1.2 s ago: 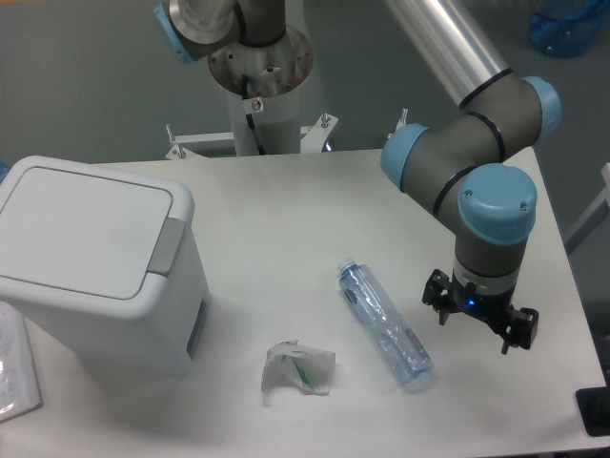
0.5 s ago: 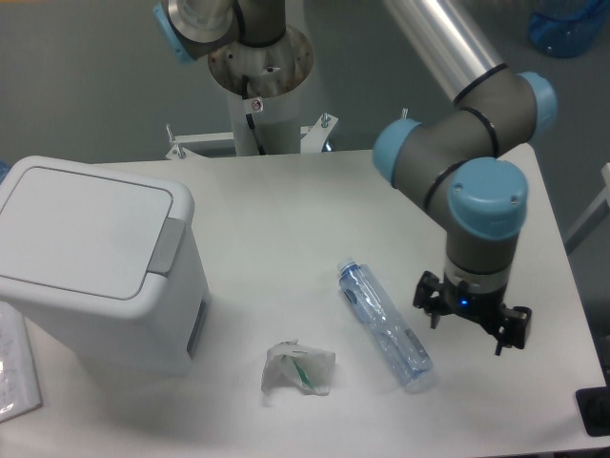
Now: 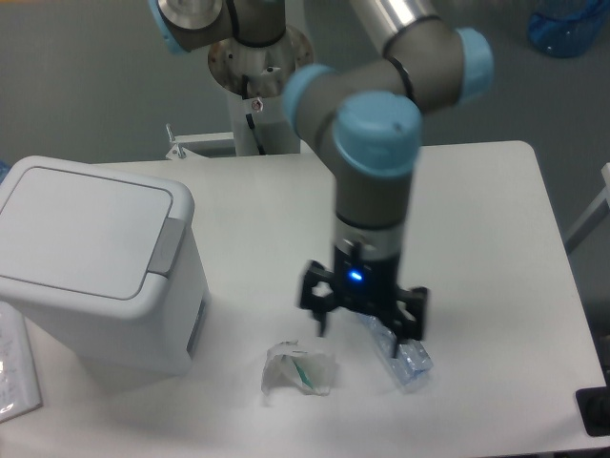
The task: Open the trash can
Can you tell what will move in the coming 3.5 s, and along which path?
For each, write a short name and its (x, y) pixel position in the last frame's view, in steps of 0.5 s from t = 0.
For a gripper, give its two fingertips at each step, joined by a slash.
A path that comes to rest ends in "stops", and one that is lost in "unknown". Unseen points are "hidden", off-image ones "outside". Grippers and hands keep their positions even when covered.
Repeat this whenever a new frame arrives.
white trash can lid: (81, 232) (81, 232) (81, 232) (81, 232) (54, 213) (14, 192) (10, 196) (10, 196)
gripper: (395, 350)/(329, 331) (295, 313)/(218, 295) (239, 275)/(170, 252) (241, 278)/(172, 256) (242, 279)/(175, 258) (243, 279)/(175, 257) (301, 283)/(232, 265) (427, 324)/(364, 306)

